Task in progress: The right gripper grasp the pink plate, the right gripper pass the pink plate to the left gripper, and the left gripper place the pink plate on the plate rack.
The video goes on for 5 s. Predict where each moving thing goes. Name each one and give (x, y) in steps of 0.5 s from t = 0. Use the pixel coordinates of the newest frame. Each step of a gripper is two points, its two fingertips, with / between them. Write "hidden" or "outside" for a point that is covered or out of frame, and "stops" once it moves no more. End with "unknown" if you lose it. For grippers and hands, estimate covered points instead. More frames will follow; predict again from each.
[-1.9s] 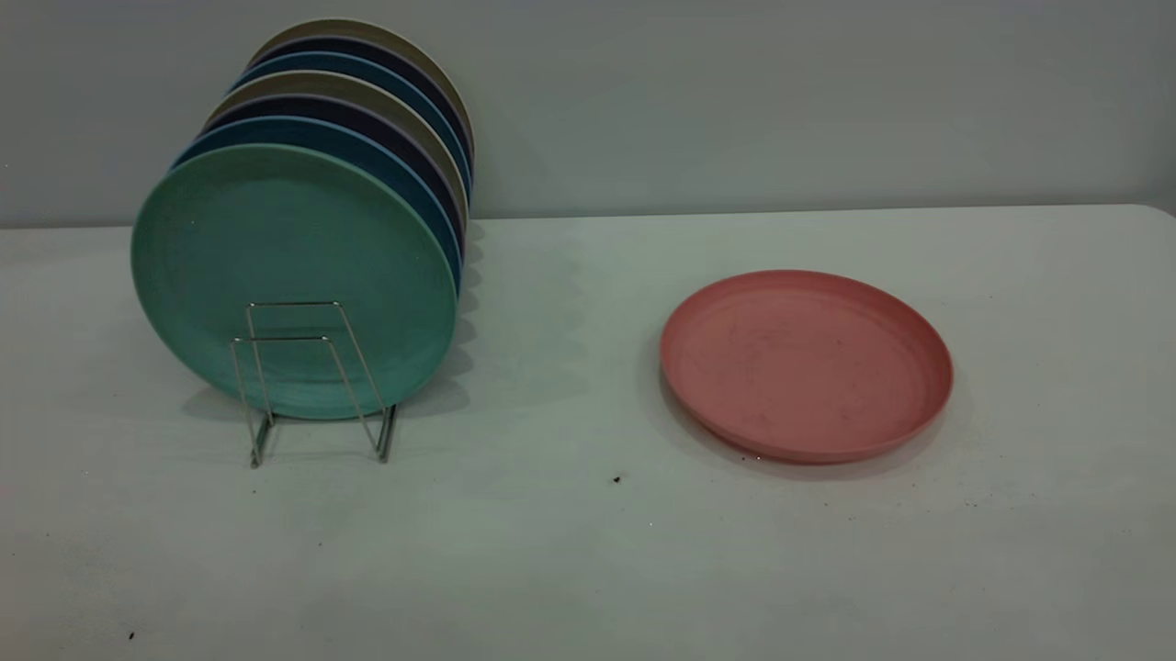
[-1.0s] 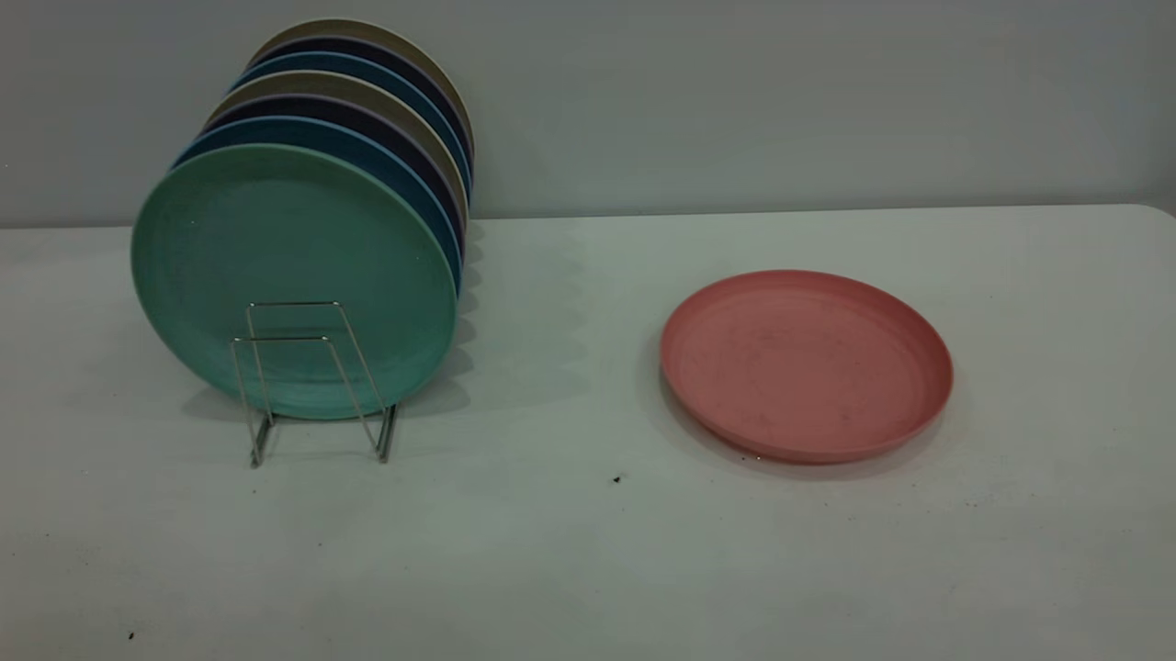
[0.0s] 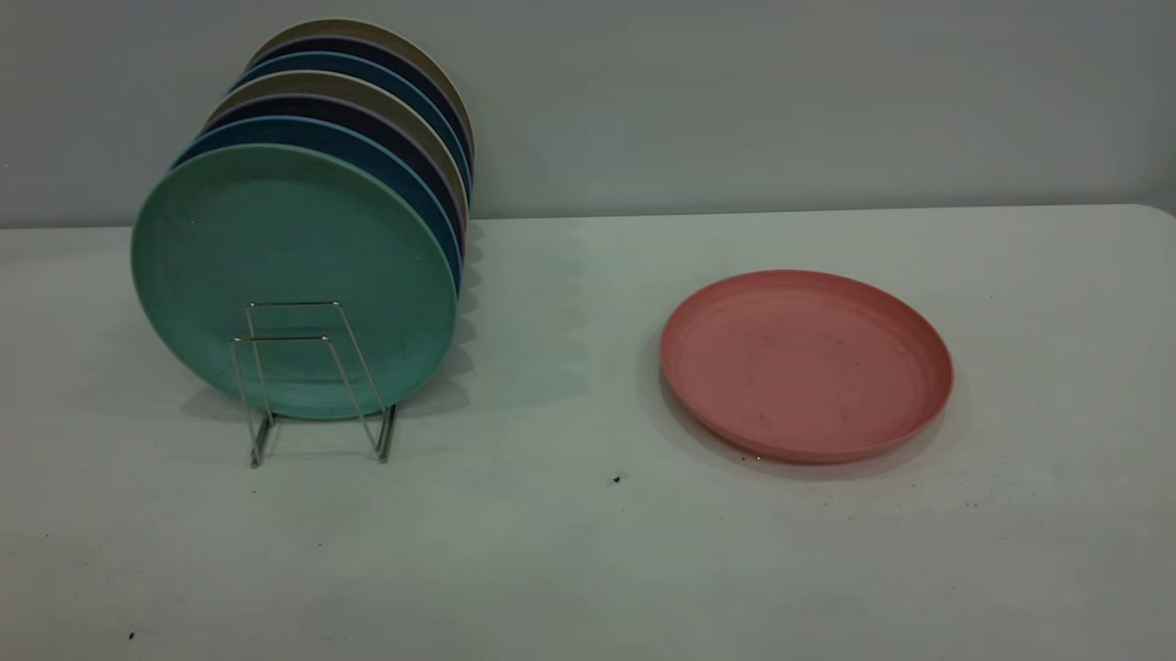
pink plate: (807, 365) (807, 365) (807, 365) (807, 365) (807, 365) (807, 365) (807, 365) (807, 365) (794, 387) (752, 334) (705, 291)
robot's left gripper: outside outside outside outside outside (45, 211)/(115, 174) (53, 199)/(120, 161) (54, 200)/(121, 161) (74, 203)/(139, 153) (240, 273)/(290, 206) (292, 244)/(334, 171)
robot's right gripper: outside outside outside (1031, 196)/(1083, 205) (937, 300)/(980, 316) (954, 326)/(992, 343) (929, 349)/(966, 370) (899, 365)/(929, 382) (909, 380)/(910, 381) (918, 350)/(919, 351) (803, 297)/(804, 298)

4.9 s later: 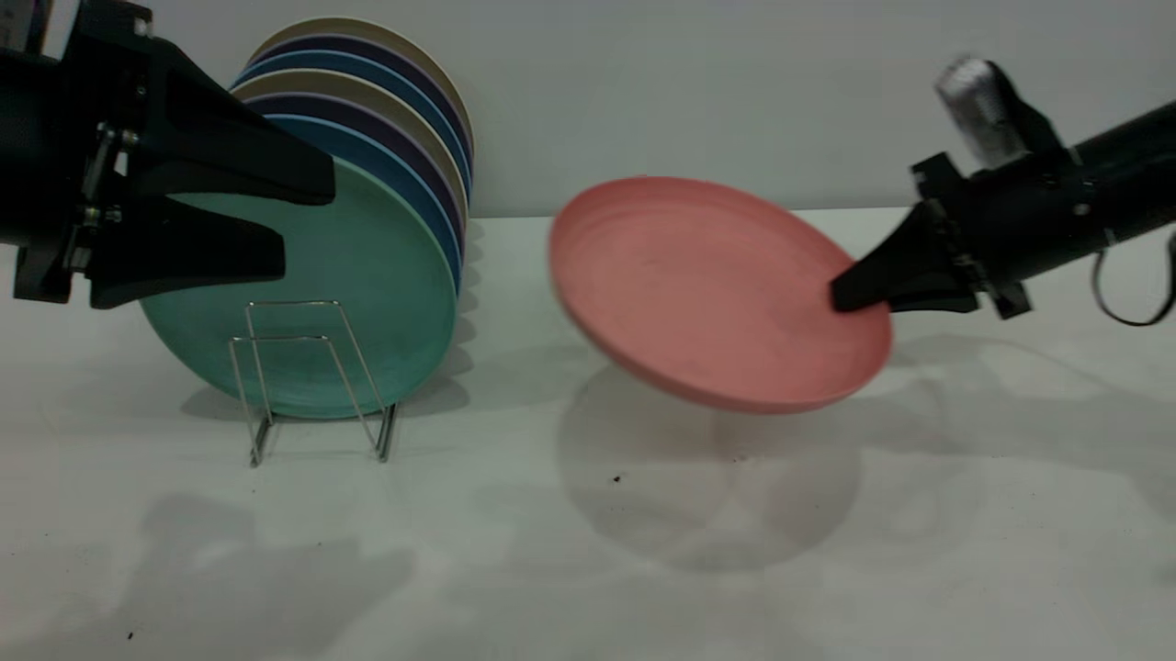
pink plate: (720, 294) (658, 281) (596, 269) (566, 278) (536, 290) (429, 280) (407, 294) (378, 294) (301, 232) (224, 170) (184, 138)
robot's left gripper: (287, 253)/(330, 181) (291, 242)/(334, 171) (321, 294)/(362, 226) (329, 290)/(367, 221) (321, 290)/(362, 224) (324, 291)/(359, 236) (326, 280)/(337, 267) (310, 299)/(322, 288) (320, 258)/(328, 259) (182, 113)/(177, 127) outside/(172, 10)
robot's right gripper: (836, 299)/(836, 300) (746, 260)/(747, 261) (714, 268)/(715, 269) (733, 284)/(734, 285) (676, 282)/(677, 283) (592, 278)/(593, 279) (575, 253)/(584, 266) (687, 213)/(700, 240) (861, 316)/(876, 336) (884, 346)/(902, 362) (885, 343)/(903, 359)

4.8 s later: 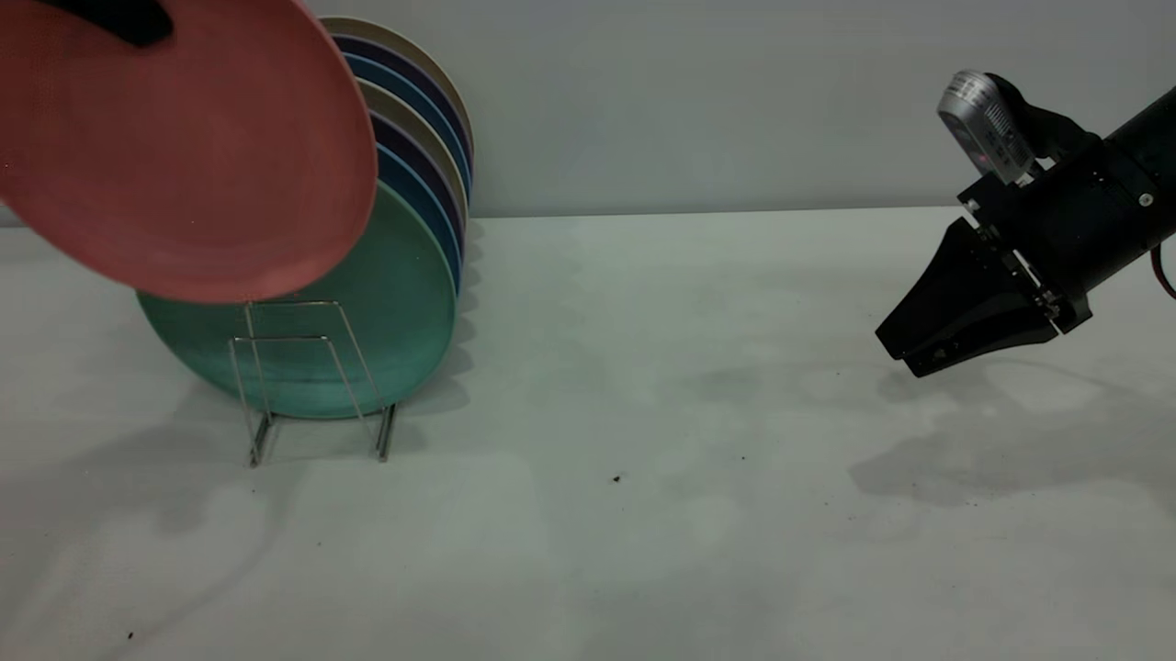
pink plate: (178, 132) (192, 147) (209, 174) (233, 220) (251, 250) (272, 295) (289, 314) stops
robot's left gripper: (174, 9)/(170, 26) (186, 15)/(184, 31) (225, 85)/(222, 100) (246, 144)/(244, 158) (254, 151)/(252, 170) (253, 149)/(248, 181) (215, 97)/(213, 134) outside/(43, 79) outside outside outside
robot's right gripper: (885, 343)/(903, 359) (885, 343)/(903, 359) (885, 343)/(903, 359) (885, 343)/(903, 359) (885, 343)/(903, 359) (885, 343)/(903, 359) (891, 344)/(911, 361) (1105, 258)/(1143, 254) outside outside outside

